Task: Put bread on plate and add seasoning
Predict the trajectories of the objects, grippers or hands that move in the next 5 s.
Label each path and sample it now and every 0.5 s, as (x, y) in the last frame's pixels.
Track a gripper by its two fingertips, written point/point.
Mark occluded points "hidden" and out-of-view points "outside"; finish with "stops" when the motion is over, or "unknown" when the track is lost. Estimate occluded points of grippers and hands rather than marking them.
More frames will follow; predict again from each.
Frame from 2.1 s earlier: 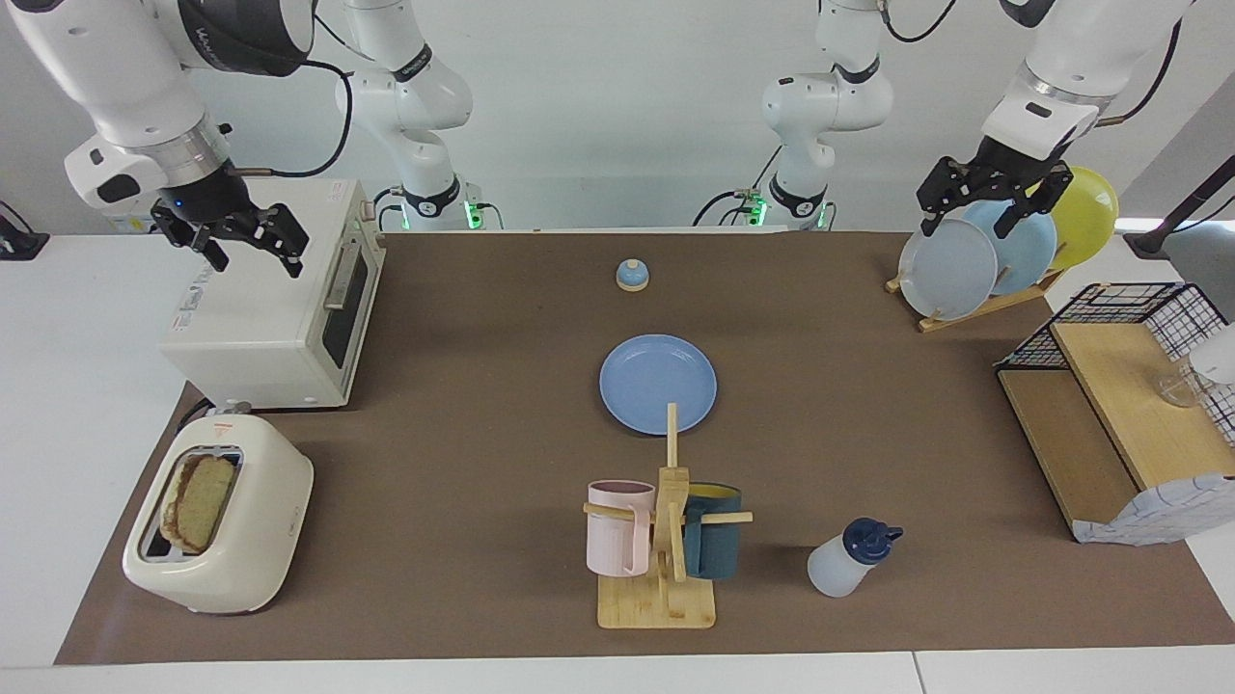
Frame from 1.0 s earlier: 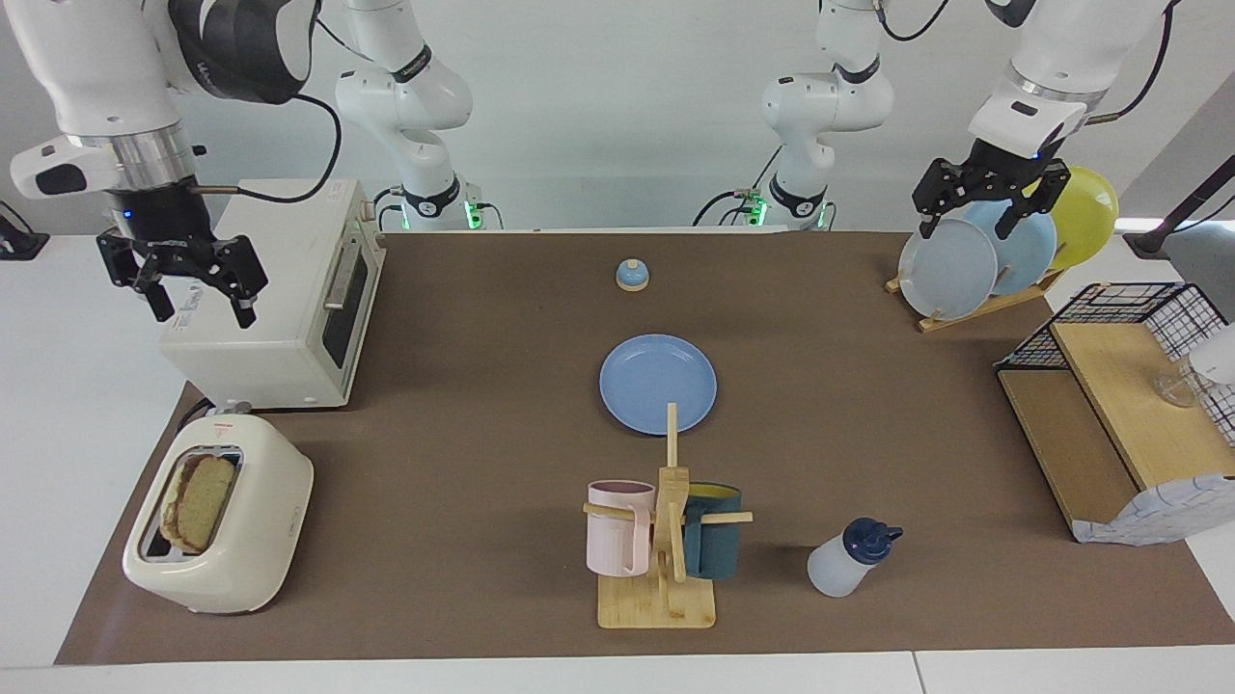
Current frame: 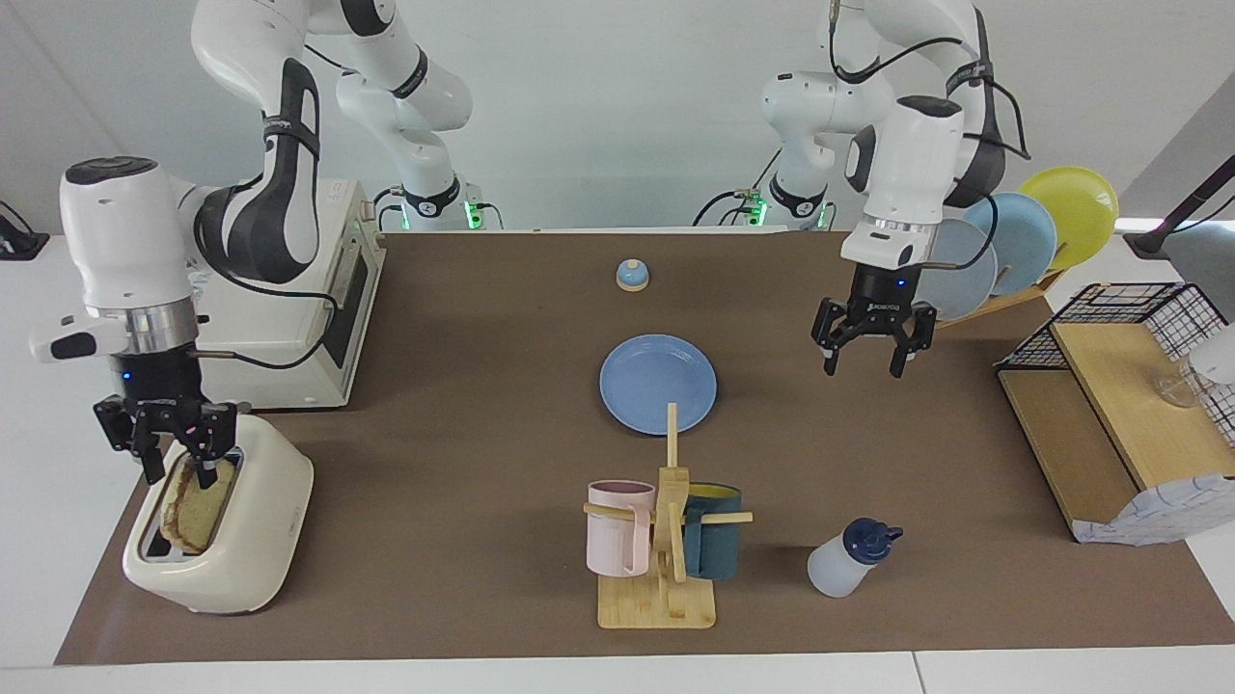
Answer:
slice of bread: (199, 507) (195, 499) (242, 432) (408, 345) (590, 345) (678, 359) (682, 366) (659, 377) (637, 394) stops
seasoning bottle with blue cap: (849, 559) (849, 559) (849, 559) (849, 559) (849, 559) (849, 559) (849, 559) (848, 559) (857, 554) (890, 520) (901, 413)
robot's left gripper: (836, 369)/(898, 371) (799, 444)/(857, 448) (816, 495)/(874, 493) (811, 534)/(871, 530) (825, 550)/(886, 544) (811, 560)/(870, 553) (819, 575)/(879, 567) (821, 578)/(861, 573) (832, 575)/(867, 570) (869, 541)/(902, 538) (877, 425)/(914, 433)
robot's right gripper: (154, 480)/(210, 485) (183, 488)/(190, 488) (186, 394)/(193, 393) (408, 325)/(413, 324) (607, 305)/(612, 304) (674, 342)/(678, 341) (679, 342)/(683, 341) (630, 371)/(634, 371) (604, 385)/(609, 385) (586, 376)/(631, 373) (589, 362)/(645, 356)

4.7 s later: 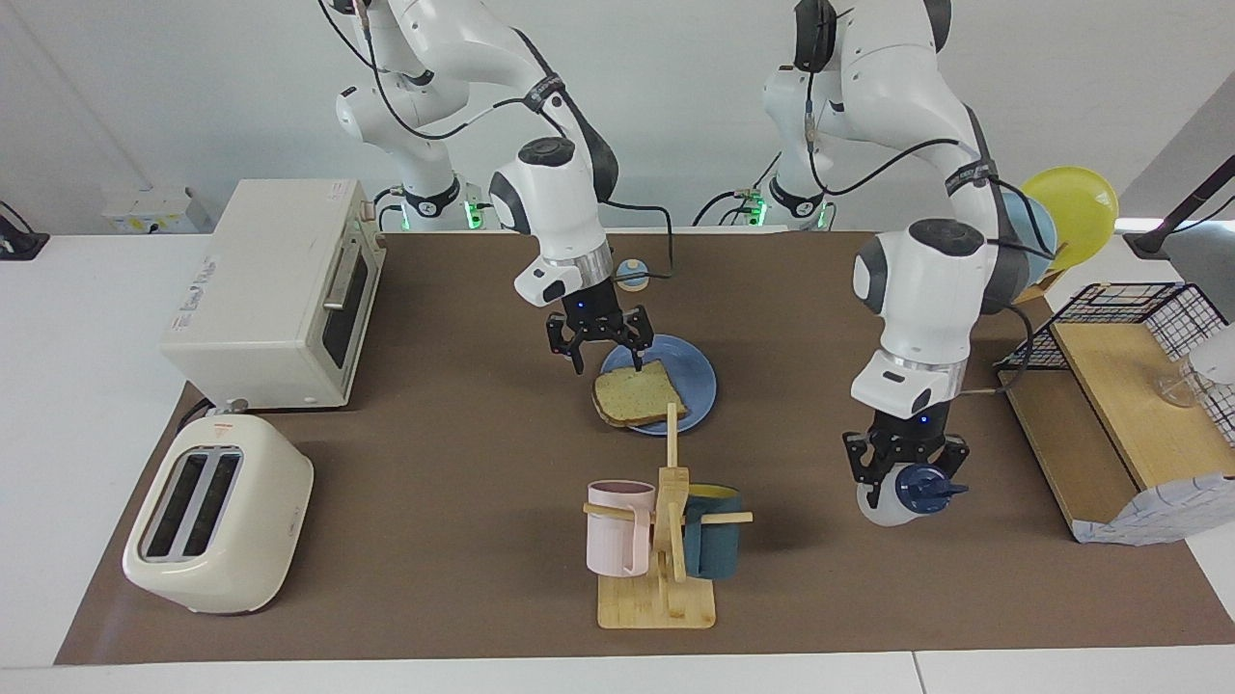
seasoning bottle with blue cap: (903, 494) (897, 362) (837, 274) (784, 232) (769, 230) stops
robot's left gripper: (878, 502)/(914, 503) (878, 367)/(912, 381) (833, 262)/(856, 284) (774, 230)/(789, 253) (767, 239)/(779, 261) stops
robot's right gripper: (585, 372)/(639, 369) (595, 354)/(651, 348) (609, 296)/(665, 295) (651, 242)/(705, 237) (708, 204)/(750, 196) (724, 207)/(754, 201) (722, 205)/(746, 201) (721, 202)/(743, 198) stops

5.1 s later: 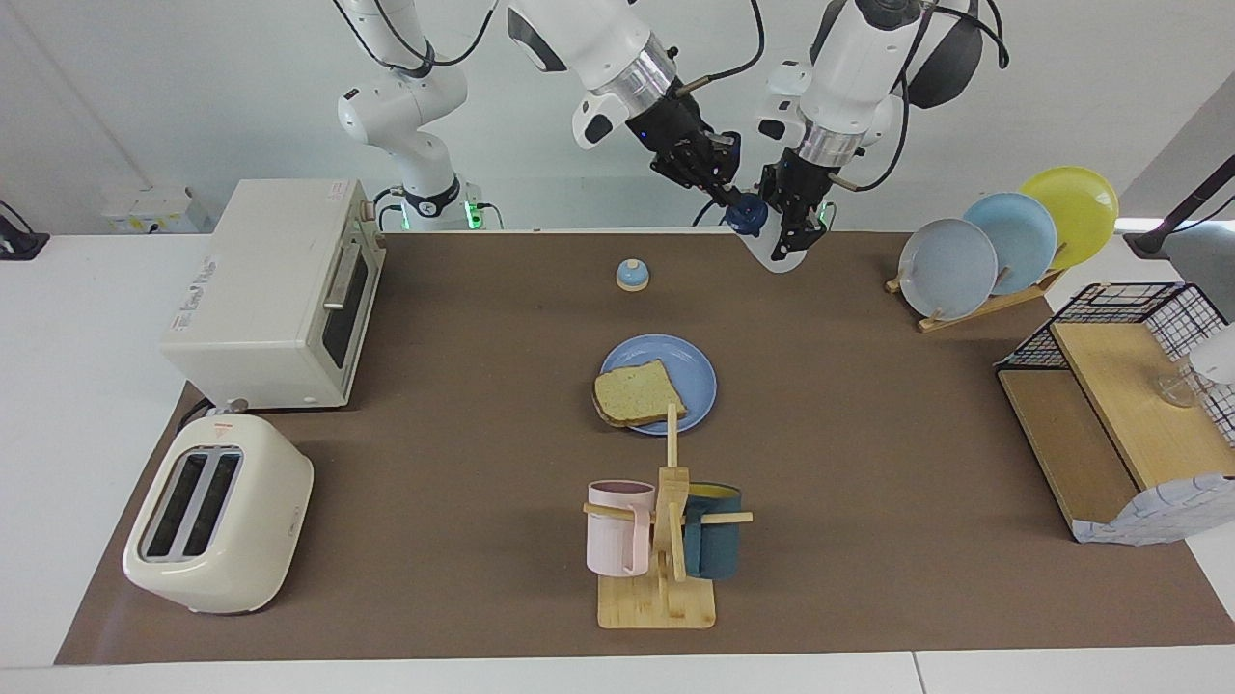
seasoning bottle with blue cap: (768, 231) (772, 233) (770, 230) (778, 238) (766, 272) (736, 316) (728, 336) (728, 342) (721, 348) (729, 361) (717, 363)
robot's left gripper: (765, 237)/(778, 258) (770, 238)/(783, 259) (767, 234)/(779, 255) (782, 240)/(796, 260) (780, 273)/(796, 291) (754, 312)/(766, 328) (747, 338)/(756, 355) (758, 329)/(762, 345) (737, 334)/(736, 349) (736, 347)/(733, 361) (760, 364)/(758, 379)
robot's right gripper: (728, 203)/(736, 202) (734, 210)/(741, 209) (724, 218)/(739, 215) (631, 243)/(682, 238) (449, 284)/(508, 287) (285, 266)/(354, 272) (254, 266)/(322, 271) (230, 262)/(299, 267) stops

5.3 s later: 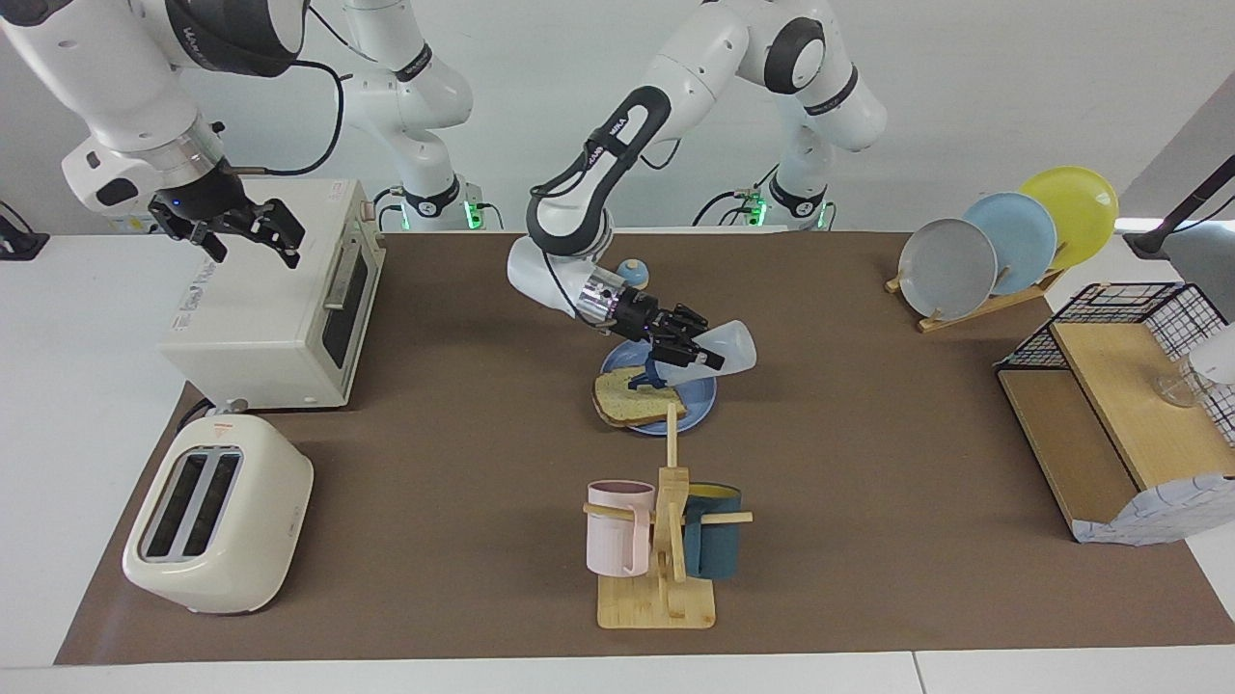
seasoning bottle with blue cap: (699, 357) (714, 363) (728, 368) (738, 306) (813, 278) (875, 331) (883, 399) (851, 483) (852, 520) stops
robot's left gripper: (730, 352)/(725, 366) (746, 359)/(743, 374) (754, 366)/(752, 381) (742, 301)/(754, 309) (819, 267)/(854, 273) (857, 350)/(896, 355) (857, 424)/(894, 428) (827, 502)/(860, 506) (835, 540)/(867, 544) stops

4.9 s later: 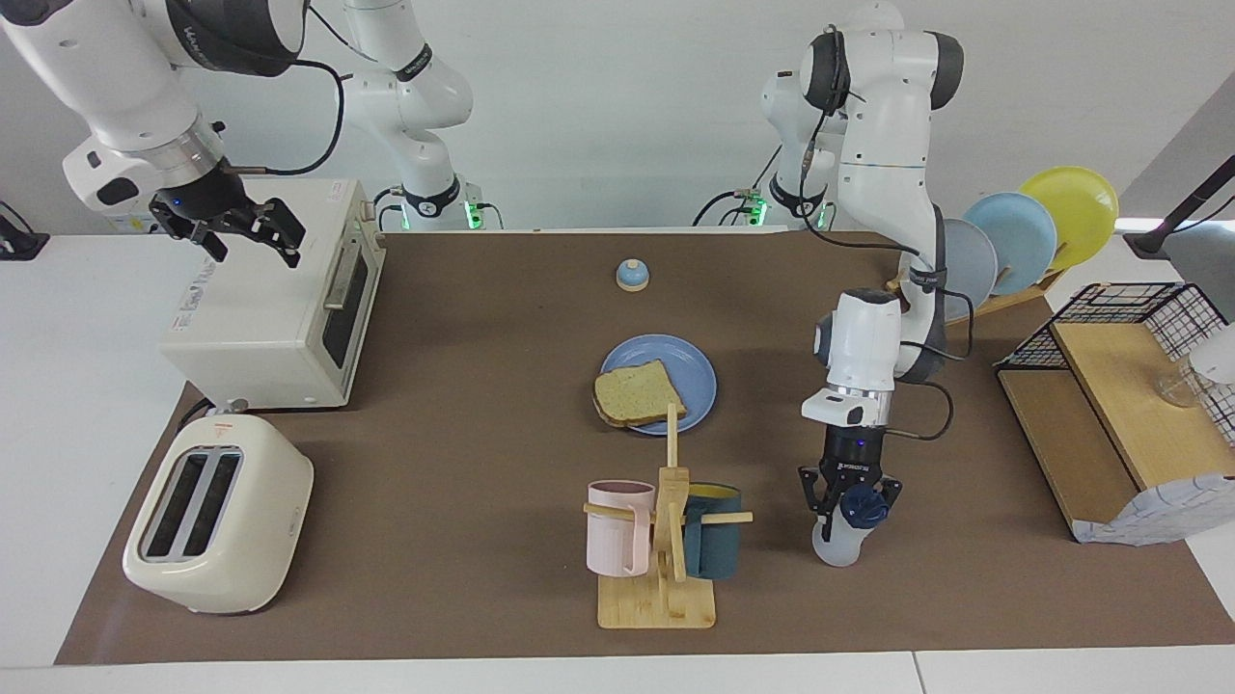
robot's left gripper: (831, 541)/(860, 545) (817, 532)/(877, 539) (823, 528)/(883, 533) (806, 461)/(864, 468) (797, 364)/(861, 367) (863, 288)/(935, 291) (874, 273)/(949, 280) (920, 257)/(994, 259) (933, 219)/(1004, 219) (920, 255)/(986, 255) (927, 245)/(995, 245)

